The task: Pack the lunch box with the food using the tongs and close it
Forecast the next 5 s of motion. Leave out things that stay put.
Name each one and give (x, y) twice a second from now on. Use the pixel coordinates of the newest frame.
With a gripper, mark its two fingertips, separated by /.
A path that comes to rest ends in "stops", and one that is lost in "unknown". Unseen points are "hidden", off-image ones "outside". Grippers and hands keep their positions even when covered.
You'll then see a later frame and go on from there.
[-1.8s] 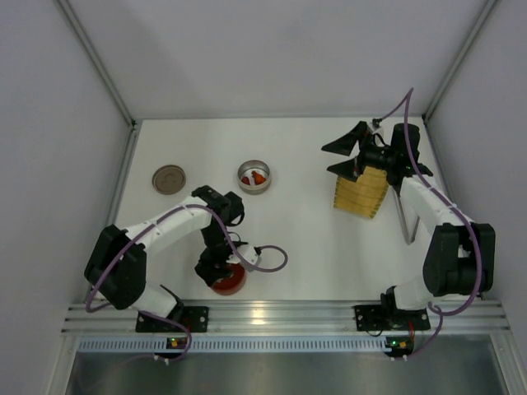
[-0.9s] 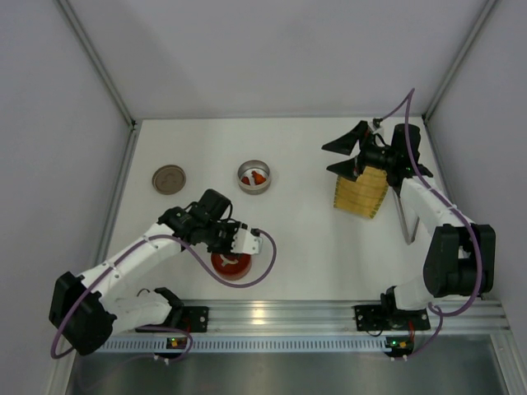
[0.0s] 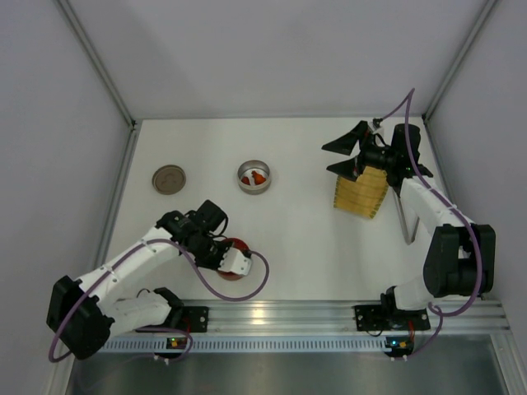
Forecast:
brown round lid: (169, 179) (169, 179) hidden (169, 179) (170, 181) (171, 185) (174, 187) (175, 188) (177, 188) (185, 190) (238, 169)
robot's left gripper: (219, 267)/(219, 267) (227, 253)/(223, 265) (228, 225)/(229, 245) (173, 178)/(185, 187) (177, 183)/(186, 189) (179, 189)/(186, 194) (180, 190)/(189, 197) (186, 189)/(193, 195) (189, 194)/(193, 197) (195, 201)/(195, 201) (241, 181)/(241, 181)
robot's right gripper: (323, 147)/(328, 166) (323, 147)/(328, 166) (323, 148)/(328, 167) (324, 151)/(336, 163) (323, 159)/(336, 170) (323, 159)/(335, 170) (323, 159)/(335, 171) (322, 159)/(334, 172) (322, 160)/(334, 172) (319, 158)/(330, 170) (297, 159)/(303, 167)

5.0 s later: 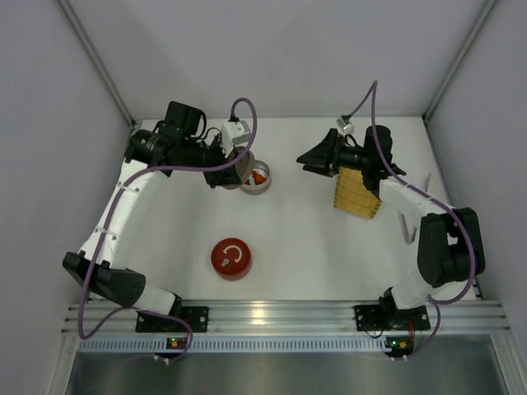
brown round lid: (238, 169) (247, 183) (251, 187) (252, 188) (253, 189) (253, 191) (262, 182) (295, 212) (308, 235) (305, 238) (305, 239)
robot's left gripper: (241, 181)/(241, 181) (250, 193)/(250, 193) (251, 196)/(251, 196) (250, 196)/(250, 196) (252, 195)/(252, 195) (253, 196)/(253, 196) (242, 182)/(248, 195) (196, 163)/(214, 169) (193, 172)/(212, 175) stops
robot's right gripper: (297, 159)/(303, 167) (278, 173)/(280, 174) (284, 188)/(288, 174) (277, 197)/(279, 176) (266, 197)/(268, 177) (261, 192)/(262, 187) (269, 178)/(269, 177) (309, 204)/(310, 203) (310, 231)/(310, 230) (302, 233)/(302, 232) (303, 239)/(304, 236)

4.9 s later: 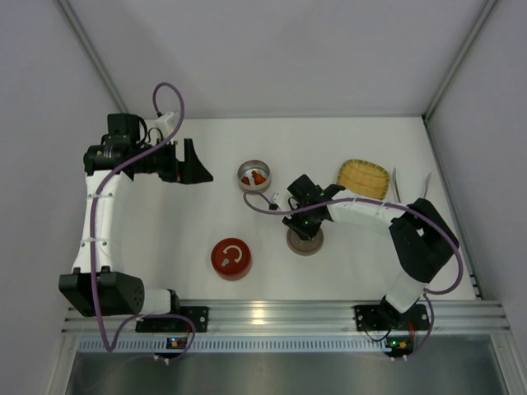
brown round lid: (305, 239) (306, 239) (292, 215) (261, 176) (255, 173) (253, 173) (260, 185) (292, 233) (289, 241) (283, 246) (282, 247)
round metal lunch box with food: (254, 177) (254, 177) (254, 177) (254, 177) (254, 177) (253, 177) (260, 188) (291, 235) (288, 244) (283, 249) (282, 249)
robot's left gripper: (193, 175)/(212, 177) (194, 177)/(212, 179) (194, 179)/(213, 182) (183, 181)/(199, 180) (175, 181)/(187, 178) (176, 183)/(188, 181) (175, 187)/(187, 185) (174, 188)/(187, 189) (174, 190)/(188, 192) (171, 193)/(187, 191) (170, 193)/(186, 190)
robot's right gripper: (302, 238)/(303, 235) (304, 243)/(307, 235) (301, 226)/(301, 225) (258, 169)/(258, 168) (257, 172)/(257, 171) (253, 170)/(253, 169) (256, 178)/(256, 177) (294, 228)/(294, 227) (293, 244)/(293, 243) (284, 242)/(285, 241) (273, 249)/(275, 247)

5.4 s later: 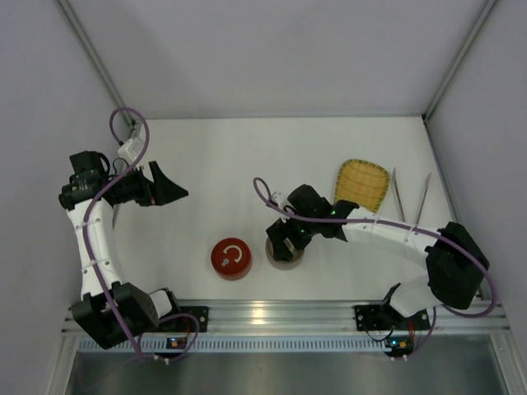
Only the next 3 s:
robot's left gripper: (171, 192)/(187, 192) (174, 195)/(189, 197) (174, 196)/(189, 198) (173, 195)/(189, 198) (175, 197)/(190, 199) (169, 215)/(187, 220) (152, 214)/(176, 217)
robot's right gripper: (275, 258)/(291, 241) (292, 242)/(304, 225) (285, 237)/(285, 237) (283, 258)/(286, 252) (287, 247)/(292, 240) (298, 233)/(306, 219) (357, 216)/(381, 208)

